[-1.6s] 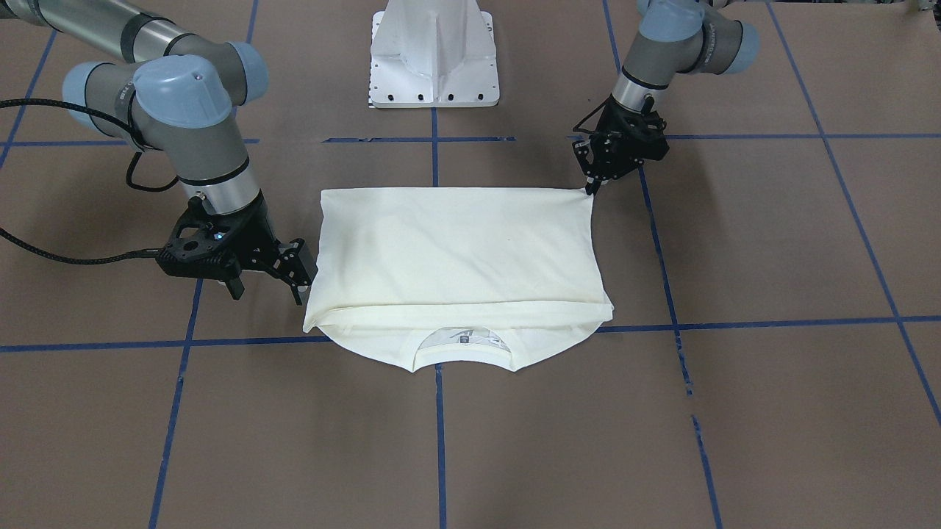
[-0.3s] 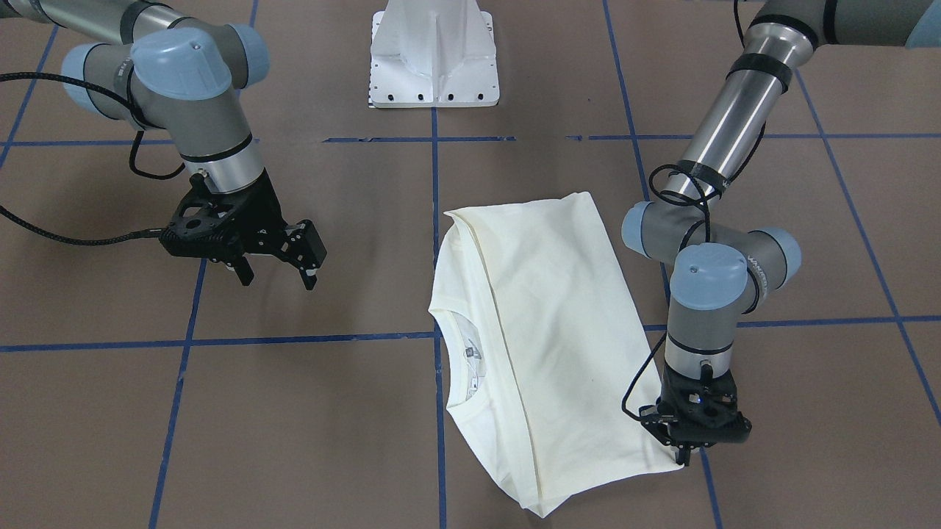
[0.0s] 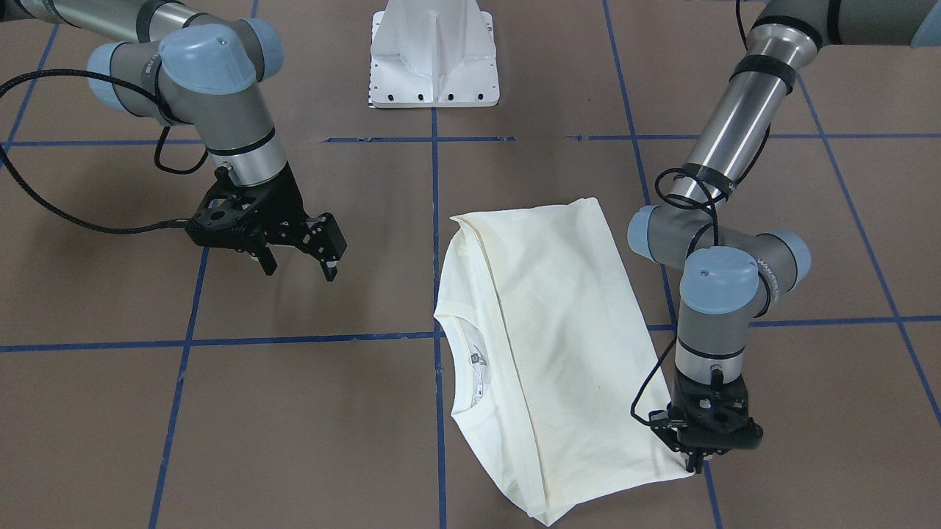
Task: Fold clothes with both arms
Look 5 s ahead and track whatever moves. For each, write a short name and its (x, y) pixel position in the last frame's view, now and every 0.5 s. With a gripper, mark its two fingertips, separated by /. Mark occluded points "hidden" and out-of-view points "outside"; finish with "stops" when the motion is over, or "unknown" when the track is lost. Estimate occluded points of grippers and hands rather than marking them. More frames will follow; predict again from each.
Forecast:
cream T-shirt: (554, 356) (554, 356) (554, 356) (554, 356) (554, 356) (554, 356) (554, 356) (554, 356) (497, 331) (465, 315) (451, 307)
robot's left gripper: (693, 468)/(691, 468) (713, 431)/(665, 418) (716, 399)/(654, 378) (718, 397)/(655, 376) (721, 395)/(659, 374) (723, 394)/(660, 373) (722, 393)/(660, 373) (721, 393)/(659, 373) (717, 389)/(656, 369) (714, 386)/(654, 366) (693, 339)/(639, 318)
robot's right gripper: (330, 279)/(274, 274) (398, 278)/(346, 269) (455, 302)/(408, 291) (473, 310)/(436, 300) (466, 306)/(440, 299) (461, 303)/(437, 297) (457, 304)/(432, 298) (447, 301)/(445, 301) (399, 279)/(397, 278) (354, 243)/(351, 243) (375, 221)/(336, 219)

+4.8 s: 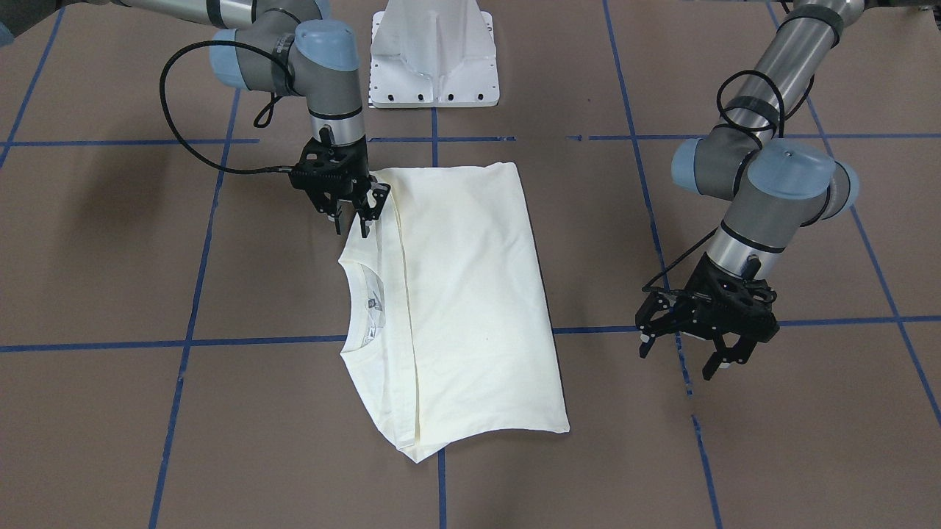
robot's left gripper: (703, 375)/(644, 355) (709, 291)/(657, 272) (721, 257)/(670, 238) (722, 256)/(670, 237) (722, 256)/(670, 237) (722, 257)/(670, 237) (722, 257)/(670, 237) (722, 256)/(670, 237) (721, 256)/(669, 236) (672, 228)/(626, 211) (581, 184)/(545, 178)
robot's right gripper: (364, 236)/(343, 233) (390, 199)/(341, 201) (413, 175)/(366, 186) (406, 179)/(373, 192) (393, 183)/(364, 194) (387, 184)/(377, 189) (380, 187)/(379, 187) (354, 189)/(353, 190) (369, 176)/(346, 181) (389, 155)/(343, 169) (374, 164)/(330, 174)

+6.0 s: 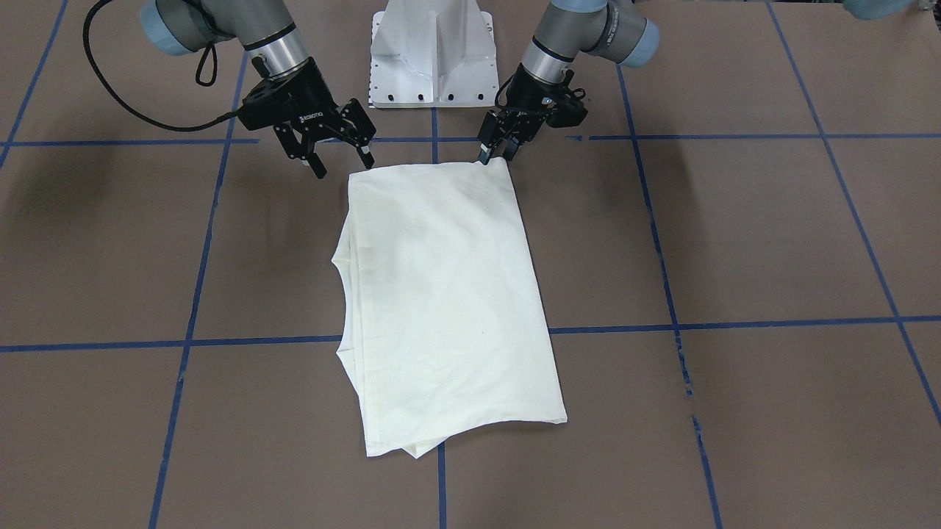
cream T-shirt: (444, 306) (444, 306) (444, 306) (444, 306) (444, 306) (444, 306) (444, 306) (444, 306) (444, 306) (445, 287) (447, 254)
robot's left gripper: (505, 161)/(482, 164) (506, 162)/(482, 166) (501, 165)/(486, 168) (491, 164)/(490, 164) (489, 161)/(488, 162) (489, 161)/(489, 161) (489, 161)/(488, 161) (490, 161)/(489, 161) (489, 161)/(488, 161) (487, 149)/(486, 149) (494, 81)/(493, 81)
robot's right gripper: (370, 169)/(326, 178) (369, 169)/(325, 178) (369, 171)/(325, 179) (367, 180)/(326, 181) (372, 191)/(337, 181) (391, 182)/(360, 170) (392, 186)/(364, 174) (392, 189)/(367, 178) (383, 186)/(382, 185) (390, 174)/(389, 173) (385, 116)/(384, 116)

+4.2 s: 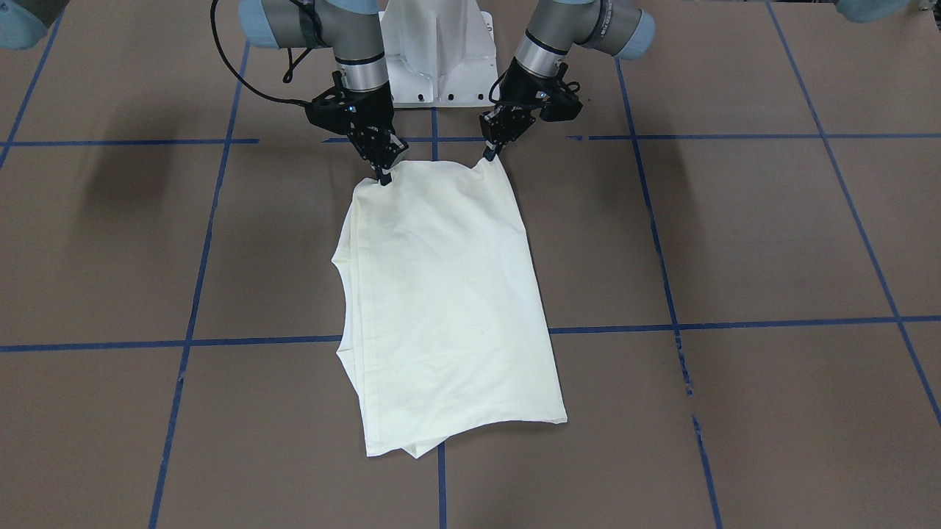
cream T-shirt: (444, 306) (446, 273) (448, 240) (450, 221) (452, 239) (454, 257) (456, 271) stops
robot's left gripper: (489, 160)/(488, 160) (486, 123)/(485, 123) (500, 66)/(498, 66) (503, 67)/(502, 67) (510, 106)/(509, 106) (519, 164)/(518, 164) (526, 204)/(524, 204) (521, 246)/(519, 246) (525, 259)/(524, 259) (527, 265)/(525, 266) (533, 266)/(519, 267)
robot's right gripper: (385, 184)/(385, 184) (389, 155)/(388, 155) (381, 102)/(380, 102) (375, 115)/(374, 114) (372, 148)/(371, 147) (377, 201)/(376, 201) (390, 261)/(389, 261) (394, 282)/(393, 281) (400, 296)/(398, 296) (395, 301)/(394, 301) (405, 304)/(393, 298)

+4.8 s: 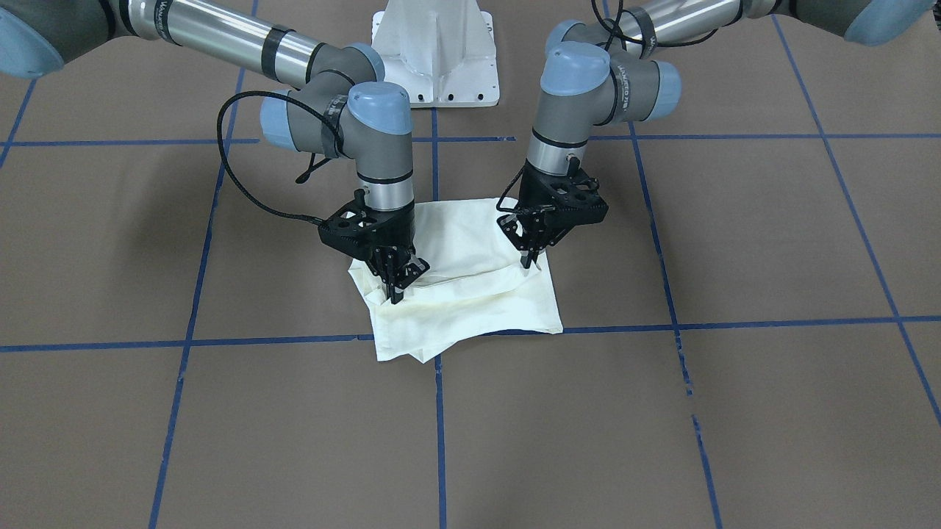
cream T-shirt: (457, 273) (457, 273) (457, 273) (457, 273) (457, 273) (457, 273) (457, 273) (457, 273) (457, 273) (466, 268) (477, 262)
robot's left gripper: (528, 266)/(526, 266) (551, 266)/(515, 264) (570, 267)/(518, 260) (569, 265)/(517, 259) (569, 264)/(516, 258) (562, 258)/(512, 252) (537, 237)/(508, 232) (519, 226)/(509, 224) (518, 225)/(517, 225) (548, 221)/(547, 221) (555, 217)/(553, 217)
robot's right gripper: (396, 302)/(394, 301) (418, 300)/(393, 290) (441, 273)/(393, 266) (429, 284)/(379, 280) (390, 333)/(338, 323) (383, 353)/(330, 339) stops

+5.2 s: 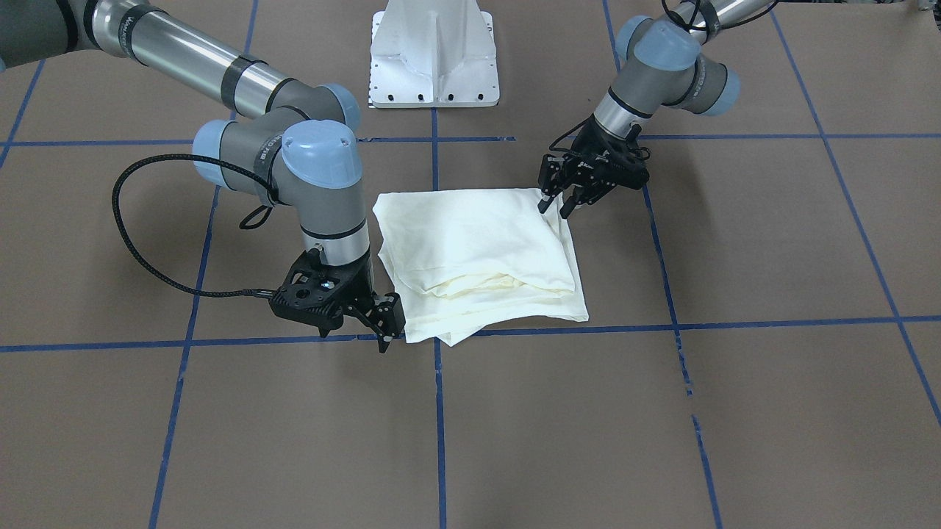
robot's left gripper: (560, 217)/(541, 212) (541, 218)/(499, 208) (542, 226)/(501, 220) (555, 227)/(515, 223) (552, 226)/(510, 219) (545, 252)/(500, 247) (558, 267)/(513, 263) (575, 274)/(529, 270) (591, 285)/(543, 278) (612, 262)/(560, 252) (673, 208)/(617, 196)
robot's right gripper: (382, 349)/(328, 335) (381, 349)/(328, 335) (380, 349)/(327, 335) (379, 349)/(326, 335) (378, 348)/(325, 335) (378, 348)/(325, 334) (378, 348)/(325, 334) (378, 348)/(325, 335) (378, 346)/(324, 333) (323, 329)/(264, 322) (193, 270)/(122, 273)

